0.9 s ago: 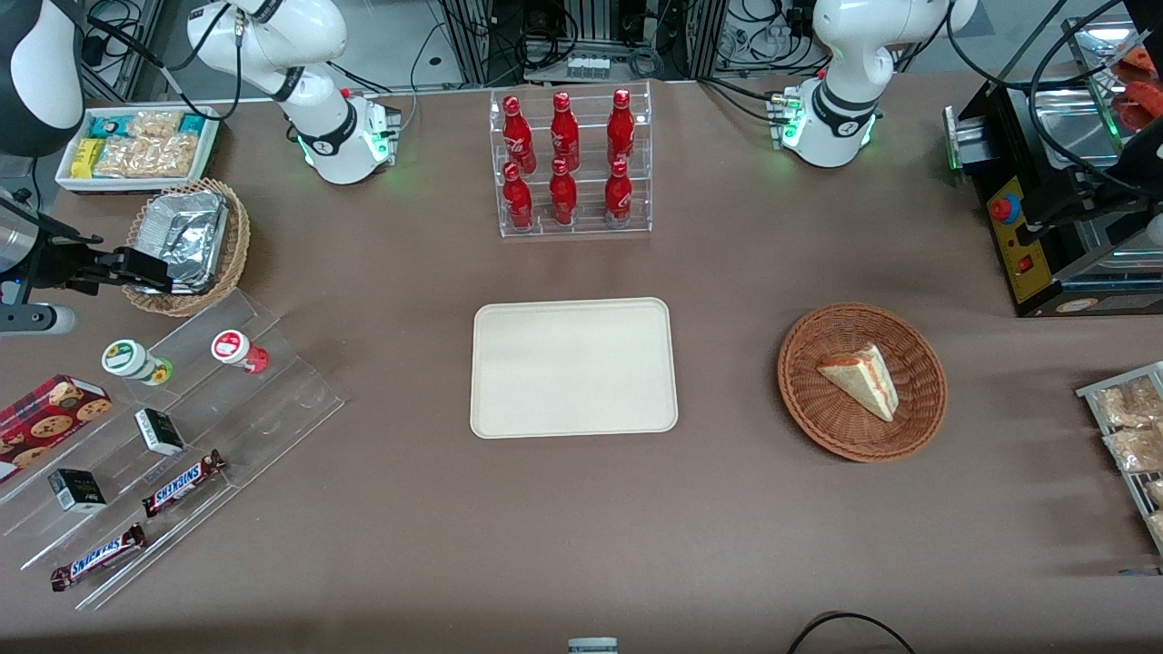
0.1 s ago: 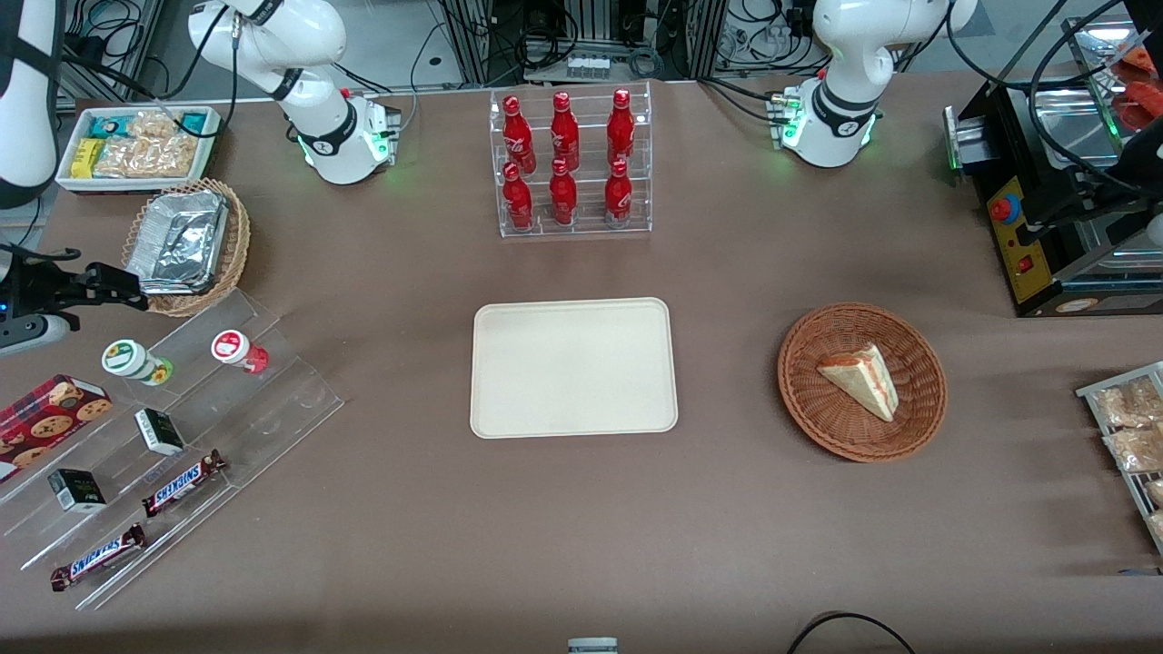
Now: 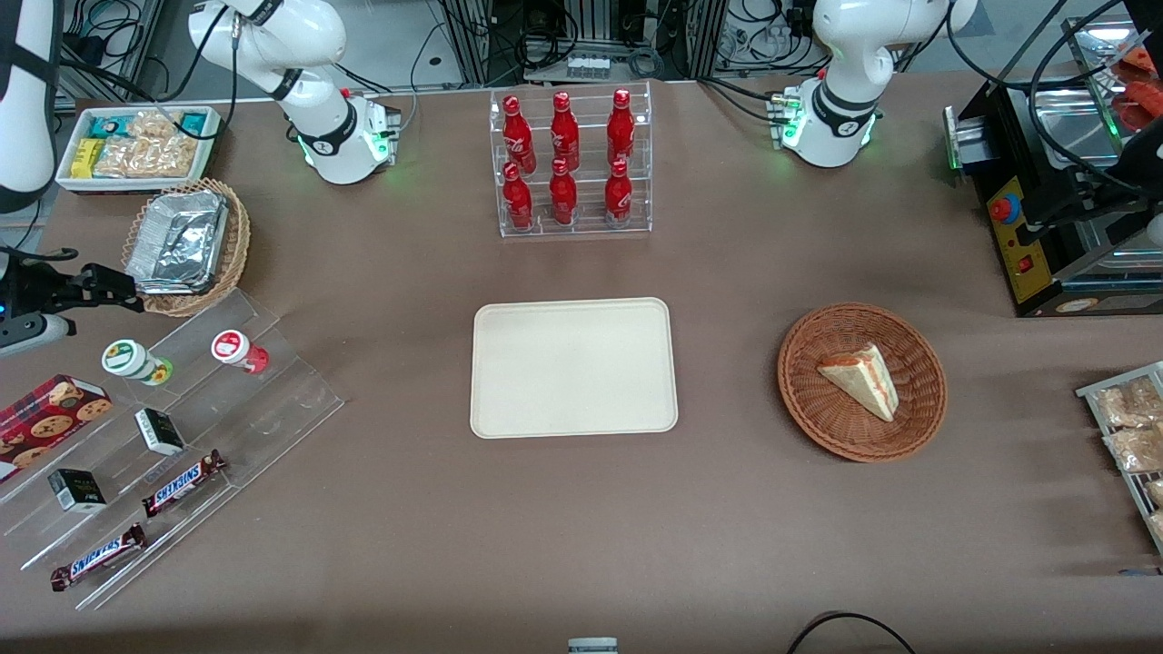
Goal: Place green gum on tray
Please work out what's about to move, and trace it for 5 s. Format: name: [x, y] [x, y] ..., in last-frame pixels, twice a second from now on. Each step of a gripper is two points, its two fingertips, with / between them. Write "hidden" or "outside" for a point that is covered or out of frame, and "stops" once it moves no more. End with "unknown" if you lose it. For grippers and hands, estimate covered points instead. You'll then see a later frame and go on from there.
green gum bottle with white lid: [136, 362] [136, 362] [136, 362] [136, 362] [136, 362] [130, 350] [194, 344] [297, 334] [402, 325] [476, 318] hidden
gripper: [78, 329]/[140, 308] [77, 358]/[133, 322] [89, 377]/[138, 335] [96, 379]/[143, 338] [120, 375]/[151, 348] [115, 364]/[143, 338] [170, 355]/[199, 331] [276, 341]/[309, 323] [385, 319]/[419, 312] [482, 316]/[514, 316] [528, 330]/[559, 333]

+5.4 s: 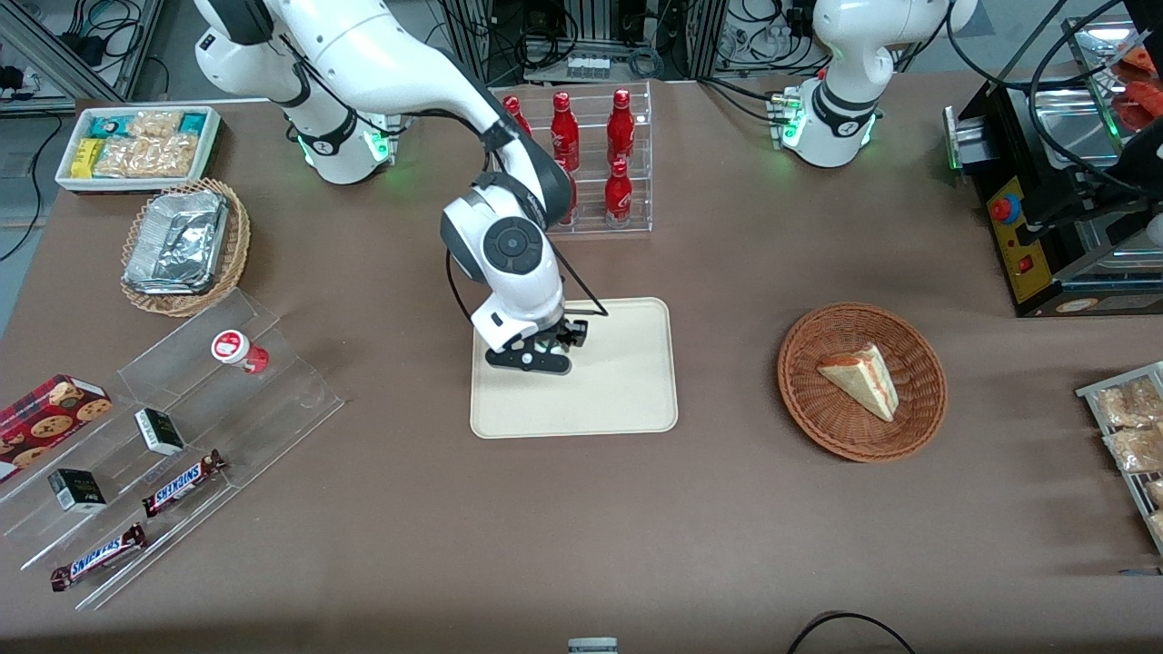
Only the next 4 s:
gripper: [536, 344]/[566, 347] [541, 360]/[570, 364] [541, 365]/[574, 369] [534, 367]/[582, 372] [513, 359]/[564, 361] [425, 344]/[481, 339] [303, 348]/[362, 333] [191, 335]/[251, 325] [132, 299]/[195, 292]

